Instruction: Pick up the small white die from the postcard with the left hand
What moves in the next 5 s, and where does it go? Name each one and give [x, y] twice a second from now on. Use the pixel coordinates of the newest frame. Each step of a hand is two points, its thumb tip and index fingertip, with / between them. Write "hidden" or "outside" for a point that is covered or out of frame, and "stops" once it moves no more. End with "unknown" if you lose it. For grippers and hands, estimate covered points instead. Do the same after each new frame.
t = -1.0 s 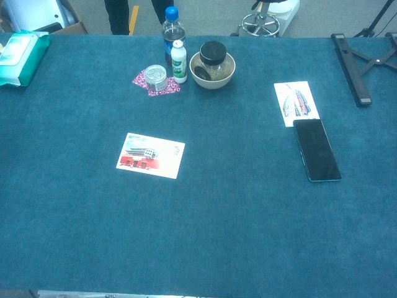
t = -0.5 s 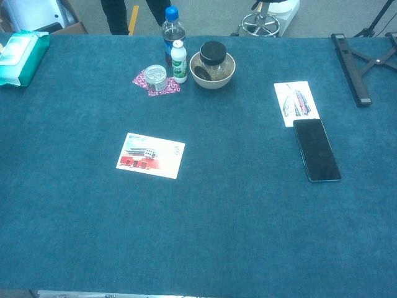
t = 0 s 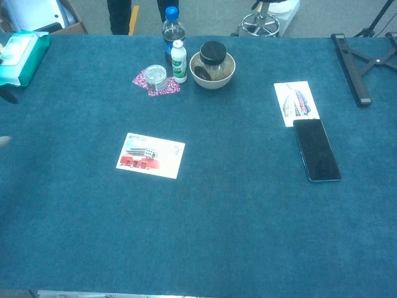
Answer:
left robot hand: [10, 139]/[16, 102] [80, 150]/[87, 127] [127, 160]/[136, 139] [145, 160]/[154, 142] [151, 160]/[159, 144] [149, 160]/[157, 145] [146, 160]/[153, 147] [149, 161]/[155, 148] [149, 160]/[152, 149] stops

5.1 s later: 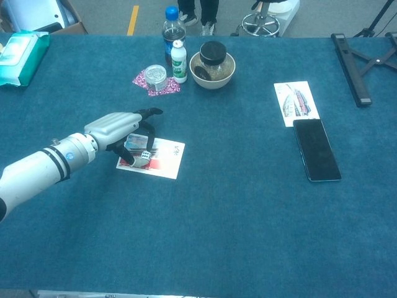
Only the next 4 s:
small white die: [146, 155] [145, 154] [133, 132] [76, 114] [45, 65] [125, 82] [141, 74] stops
left robot hand: [148, 161]/[149, 150] [147, 160]/[147, 148] [136, 137]/[133, 127] [79, 120]/[74, 109] [50, 73]/[43, 57] [25, 94]/[21, 68] [14, 98]/[11, 73] [2, 95]/[0, 70] outside

